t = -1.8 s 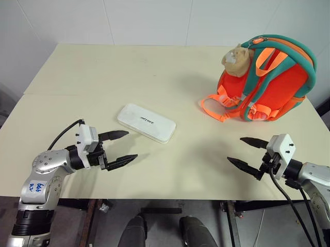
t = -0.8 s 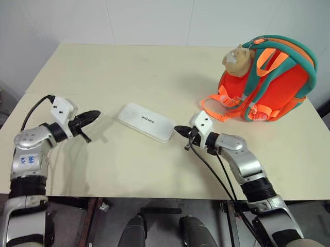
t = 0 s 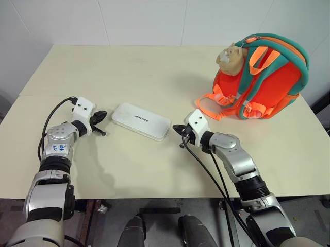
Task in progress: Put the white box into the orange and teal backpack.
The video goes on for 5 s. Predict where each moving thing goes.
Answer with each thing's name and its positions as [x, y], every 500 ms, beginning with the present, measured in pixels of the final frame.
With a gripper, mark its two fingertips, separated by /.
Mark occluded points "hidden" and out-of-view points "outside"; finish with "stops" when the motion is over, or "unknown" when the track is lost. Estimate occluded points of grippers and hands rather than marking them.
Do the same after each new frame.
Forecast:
white box: [141, 121] [145, 122] [162, 132] [176, 140] [178, 142] [178, 142] [182, 143] [185, 144] [186, 145] [185, 147] [152, 134]
orange and teal backpack: [261, 78] [261, 78] [265, 79] [267, 79] stops
beige plush zipper charm: [231, 60] [231, 60] [235, 61] [237, 61] stops
left gripper: [106, 112]/[107, 113] [115, 113]/[116, 115] [131, 129]/[133, 131] [144, 139]/[145, 141] [145, 140]/[148, 142] [143, 139]/[149, 143] [151, 140]/[159, 144] [159, 142]/[169, 145] [165, 144]/[173, 146] [167, 148]/[170, 149] [140, 139]/[142, 140]
right gripper: [173, 126]/[172, 127] [174, 128]/[173, 129] [192, 133]/[192, 134] [208, 142]/[207, 144] [213, 142]/[208, 146] [216, 138]/[206, 146] [214, 139]/[204, 147] [213, 141]/[202, 149] [213, 143]/[203, 150] [212, 139]/[203, 147] [272, 100]/[251, 107]

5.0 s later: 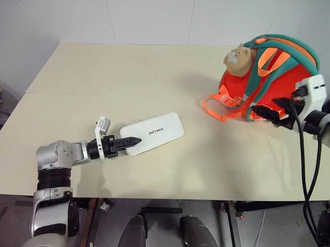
white box: [152, 134] [152, 130] [150, 128] [137, 120] [127, 117] [133, 97] [147, 77] [159, 76] [144, 108] hidden hidden
orange and teal backpack: [269, 79] [264, 76] [258, 75] [229, 87] [223, 112] [224, 119] [226, 121] [226, 121] [225, 122] [228, 122] [230, 121]
beige plush zipper charm: [238, 61] [235, 57] [227, 57] [197, 68] [198, 103] [201, 116] [201, 122] [197, 118] [199, 123] [198, 120] [197, 117]
left gripper: [140, 139]/[142, 140] [140, 138]/[142, 138] [139, 137]/[141, 137] [129, 128]/[131, 128] [120, 127]/[121, 126] [120, 117]/[122, 116] [125, 106]/[127, 104] [135, 102]/[138, 101] [123, 121]/[126, 123] [150, 123]/[153, 125] [178, 124]/[180, 127]
right gripper: [272, 100]/[251, 107] [250, 84]/[237, 85] [235, 83]/[228, 83] [215, 84]/[208, 84] [224, 125]/[219, 126] [224, 136]/[220, 138] [221, 138]/[216, 140] [219, 140]/[214, 143] [218, 140]/[213, 143] stops

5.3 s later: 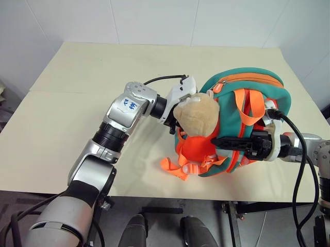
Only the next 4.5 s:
orange and teal backpack: [231, 121] [231, 120] [229, 119] [228, 119] [228, 121] [228, 121] [228, 121] [229, 122] [231, 125] [235, 128]
beige plush zipper charm: [197, 115] [193, 109] [187, 99] [182, 94] [181, 98] [183, 94] [165, 101] [158, 124] [157, 134] [164, 145]
left gripper: [194, 125]/[196, 128] [188, 117]/[191, 128] [178, 107]/[183, 126] [166, 99]/[174, 122] [165, 95]/[176, 115] [177, 97]/[184, 108] [161, 106]/[166, 112] [154, 127]/[159, 133] [145, 140]/[149, 150] [129, 139]/[135, 156]
right gripper: [215, 139]/[210, 141] [214, 138]/[209, 140] [213, 138]/[208, 140] [212, 138]/[208, 140] [213, 140]/[208, 142] [212, 140]/[207, 142] [211, 140]/[206, 142] [210, 141]/[205, 143] [220, 144]/[213, 147] [256, 140]/[239, 151]

